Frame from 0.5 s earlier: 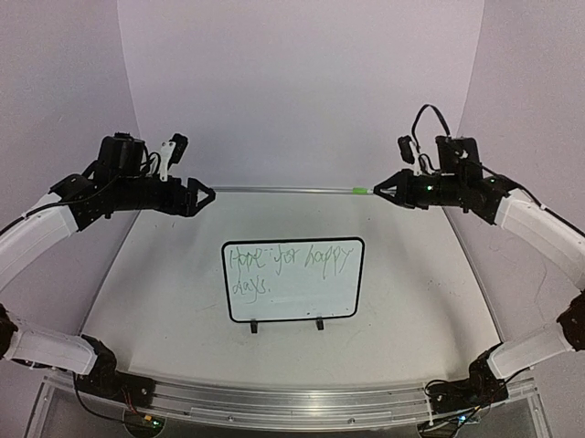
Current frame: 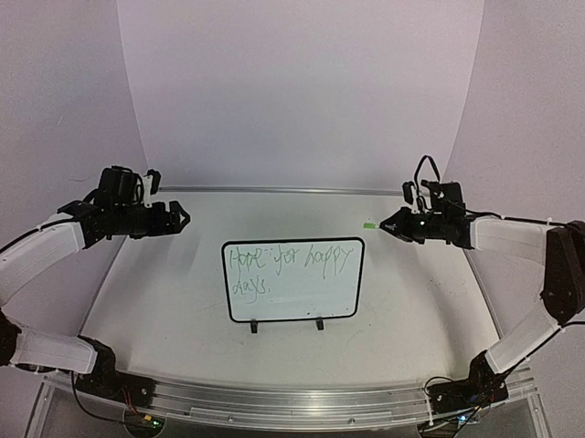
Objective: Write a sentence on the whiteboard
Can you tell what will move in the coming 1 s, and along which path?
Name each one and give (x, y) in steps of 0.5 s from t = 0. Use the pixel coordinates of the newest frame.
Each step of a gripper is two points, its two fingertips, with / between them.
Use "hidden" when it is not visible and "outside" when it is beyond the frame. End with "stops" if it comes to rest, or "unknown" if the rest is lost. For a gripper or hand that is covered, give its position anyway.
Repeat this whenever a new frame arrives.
green-capped marker: (382, 226) (380, 260) (379, 275)
left gripper: (189, 220)/(180, 208) (188, 227)/(179, 215) (174, 232)/(163, 218)
right gripper: (379, 227)/(380, 224) (380, 239)/(385, 233) (392, 234)/(401, 224)

